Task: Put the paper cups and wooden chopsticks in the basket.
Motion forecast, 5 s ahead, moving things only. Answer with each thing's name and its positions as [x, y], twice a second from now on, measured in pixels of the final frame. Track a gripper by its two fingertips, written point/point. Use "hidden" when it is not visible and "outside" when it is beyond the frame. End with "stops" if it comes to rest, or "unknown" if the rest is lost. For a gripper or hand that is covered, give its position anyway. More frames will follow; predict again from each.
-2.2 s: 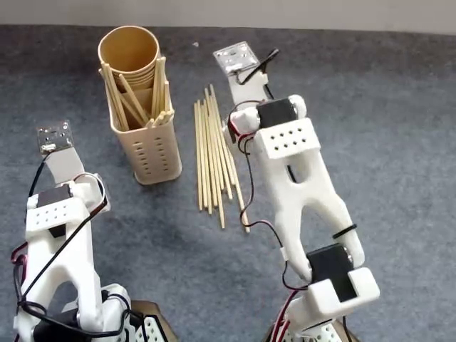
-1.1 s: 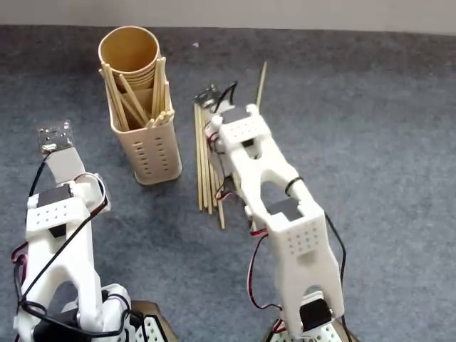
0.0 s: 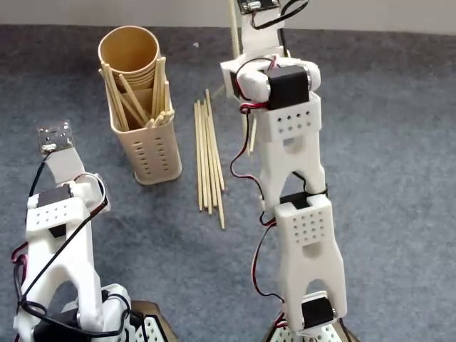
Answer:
wooden chopstick: [238, 61] [171, 37] [147, 42] [140, 49] [138, 53] [136, 57] [146, 72] [156, 88] [165, 100] stops
wooden chopstick: [235, 133] [232, 149] [232, 152] [232, 152] [232, 152] [232, 152] [232, 152] [232, 152] [232, 152] [231, 152] [228, 148]
right gripper: [236, 70]/[242, 68] [162, 19]/[170, 16] [140, 30]/[148, 28] [136, 47]/[143, 45] [134, 56]/[142, 54] [133, 66]/[140, 63] [159, 84]/[171, 79] [185, 103]/[202, 96] [209, 125]/[228, 117] [215, 158]/[232, 152] [213, 167]/[226, 161]

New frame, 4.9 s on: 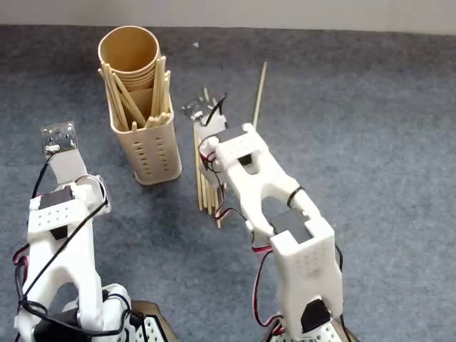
wooden chopstick: [227, 152] [235, 135] [244, 118] [178, 72] [141, 57] [153, 61] [159, 72] [160, 86] [160, 101] stops
wooden chopstick: [214, 140] [227, 123] [240, 107] [175, 66] [140, 54] [149, 70] [154, 81] [155, 87] [156, 94] stops
wooden chopstick: [213, 171] [212, 173] [212, 175] [212, 175] [212, 175] [212, 175] [212, 175] [212, 175] [212, 175] [212, 175] [224, 170]
right gripper: [209, 171]/[224, 165] [227, 150]/[237, 145] [244, 128]/[251, 125] [177, 93]/[187, 88] [138, 68]/[149, 63] [143, 63]/[163, 57] [158, 84]/[179, 77] [179, 122]/[198, 115] [200, 160]/[217, 152] [204, 178]/[217, 172] [222, 173]/[228, 170]

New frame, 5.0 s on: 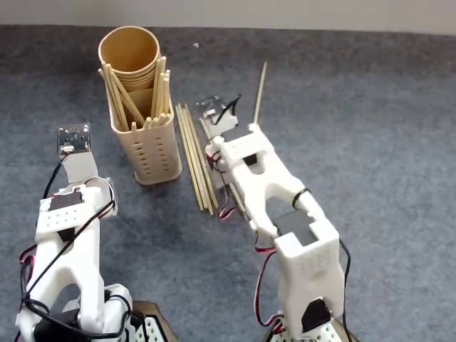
wooden chopstick: [224, 170] [198, 131] [171, 91] [144, 51] [134, 54] [130, 56] [127, 68] stops
left gripper: [93, 207]/[102, 205] [94, 207]/[103, 206] [95, 208]/[104, 206] [96, 208]/[105, 207] [96, 208]/[105, 207] [96, 208]/[105, 207] [96, 208]/[105, 207] outside [21, 141]/[54, 127] [66, 122]/[106, 109] [93, 126]/[129, 120]
right gripper: [222, 173]/[228, 170] [194, 133]/[201, 129] [166, 92]/[174, 88] [138, 51]/[147, 47] [128, 53]/[136, 48] [119, 44]/[127, 40] [130, 33]/[154, 28] [228, 109]/[248, 105] [261, 196]/[272, 192] [253, 211]/[261, 208] [253, 210]/[261, 207]

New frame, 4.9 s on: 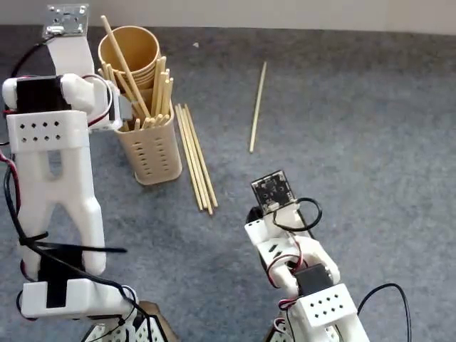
beige perforated basket: [144, 125] [144, 125] [89, 132] [85, 139] [76, 136] stops
stack of paper cups: [129, 58] [129, 58] [81, 61] [74, 70] [48, 76] stops
wooden chopstick: [165, 100] [165, 100] [112, 107] [108, 119] [80, 120] [82, 121] stops
wooden chopstick: [160, 101] [160, 101] [106, 105] [102, 116] [77, 115] [80, 115] stops
wooden chopstick: [156, 94] [156, 94] [103, 98] [98, 109] [76, 110] [78, 111] stops
wooden chopstick: [126, 68] [124, 71] [68, 68] [63, 86] [61, 86] [69, 96] [74, 103] stops
left gripper: [89, 125]/[130, 118] [111, 130]/[126, 128] [58, 139]/[69, 135] [57, 146]/[68, 143] [20, 133]/[52, 116] outside outside outside outside outside outside
right gripper: [253, 210]/[261, 207] [253, 210]/[261, 207] [253, 210]/[261, 207] [253, 210]/[261, 207] [253, 210]/[261, 207] [253, 210]/[261, 207] [253, 210]/[261, 207] [253, 210]/[261, 207] [241, 183]/[252, 178] [198, 143]/[215, 135] [203, 162]/[213, 157]

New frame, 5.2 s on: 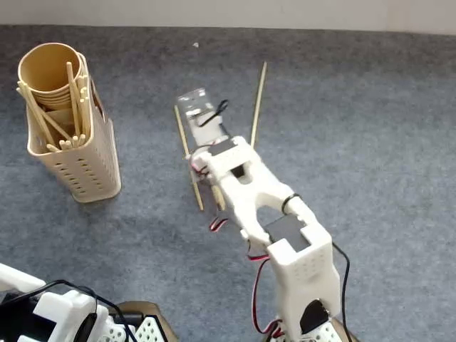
wooden chopstick: [74, 103] [74, 103] [74, 103] [74, 103] [74, 103] [74, 103] [75, 106] [75, 110] stops
wooden chopstick: [208, 155] [211, 131] [198, 50] [192, 32] [175, 31] [88, 41] [62, 44] [55, 45] [105, 102] [120, 124] [123, 129]
wooden chopstick: [205, 157] [209, 127] [195, 49] [189, 32] [173, 31] [86, 42] [66, 53] [66, 62] [73, 72] [72, 76] [72, 76]
wooden chopstick: [202, 152] [207, 122] [193, 43] [188, 28] [171, 28] [85, 39] [65, 50] [67, 61] [76, 76] [77, 102] [77, 107]
right gripper: [204, 170]/[212, 166] [205, 129]/[213, 126] [187, 41]/[195, 37] [172, 12]/[181, 7] [153, 14]/[163, 9] [71, 34]/[80, 27] [52, 42]/[66, 34] [54, 46]/[73, 38] [90, 59]/[113, 53] [169, 99]/[189, 92] [180, 144]/[197, 137]

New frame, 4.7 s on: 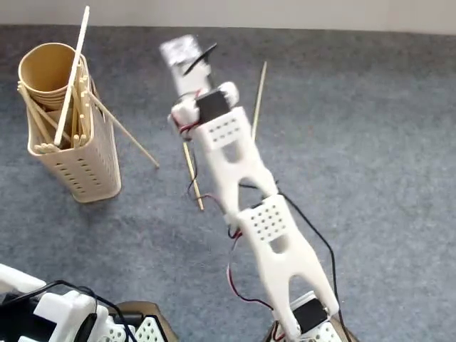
wooden chopstick: [72, 76] [72, 76] [72, 76] [72, 76] [72, 76] [72, 76] [66, 73] [59, 71] [53, 68] [48, 69] [49, 69]
wooden chopstick: [189, 157] [189, 157] [199, 152] [171, 64] [109, 49] [41, 57] [69, 82] [98, 107] [127, 133] stops
right gripper: [177, 125]/[195, 117] [182, 157]/[198, 150] [196, 158]/[204, 154] [166, 56]/[174, 53] [107, 50]/[115, 46] [44, 74]/[51, 69] [93, 77]/[104, 71] [142, 79]/[156, 72] [191, 82]/[208, 74] [231, 163]/[245, 156] [247, 219]/[257, 214]

